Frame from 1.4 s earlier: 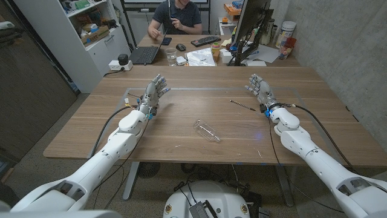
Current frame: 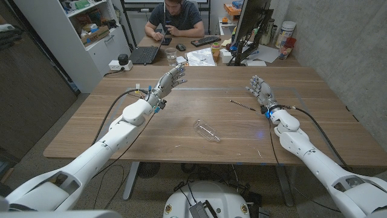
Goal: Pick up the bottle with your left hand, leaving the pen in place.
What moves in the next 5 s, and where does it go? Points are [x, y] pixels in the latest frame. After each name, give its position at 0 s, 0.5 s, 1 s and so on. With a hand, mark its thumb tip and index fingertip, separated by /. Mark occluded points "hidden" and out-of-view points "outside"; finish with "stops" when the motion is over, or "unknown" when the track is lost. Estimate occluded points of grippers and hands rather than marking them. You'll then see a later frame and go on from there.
left robot hand: [187, 81]/[184, 70] [199, 78]/[199, 67] [210, 76]/[213, 64] [213, 80]/[217, 65] [218, 96]/[224, 75] [220, 110]/[228, 86] [213, 119]/[226, 95] [209, 124]/[226, 102] [208, 126]/[226, 107] [207, 128]/[227, 113] [206, 131]/[227, 119]
right robot hand: [246, 87]/[251, 80] [246, 88]/[251, 80] [246, 88]/[251, 80] [247, 88]/[252, 80] [247, 88]/[252, 81] [249, 89]/[253, 82] [250, 90]/[254, 82] [251, 90]/[256, 83] stops

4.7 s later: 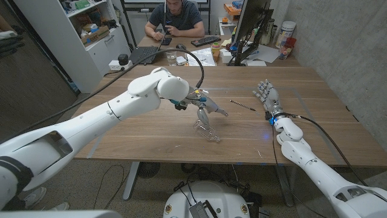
clear plastic bottle: [207, 131] [207, 131] [207, 131] [205, 129] [204, 128] [204, 126] [204, 121] [205, 115] [205, 108] [207, 102] [208, 96]
left robot hand: [207, 129]/[227, 116] [206, 133]/[226, 121] [204, 136]/[224, 126] [203, 135]/[220, 127] [201, 135]/[216, 128] [201, 134]/[215, 126] [202, 129]/[216, 122] [202, 123]/[215, 116] [203, 117]/[216, 110] [204, 111]/[217, 103] [204, 105]/[218, 96]

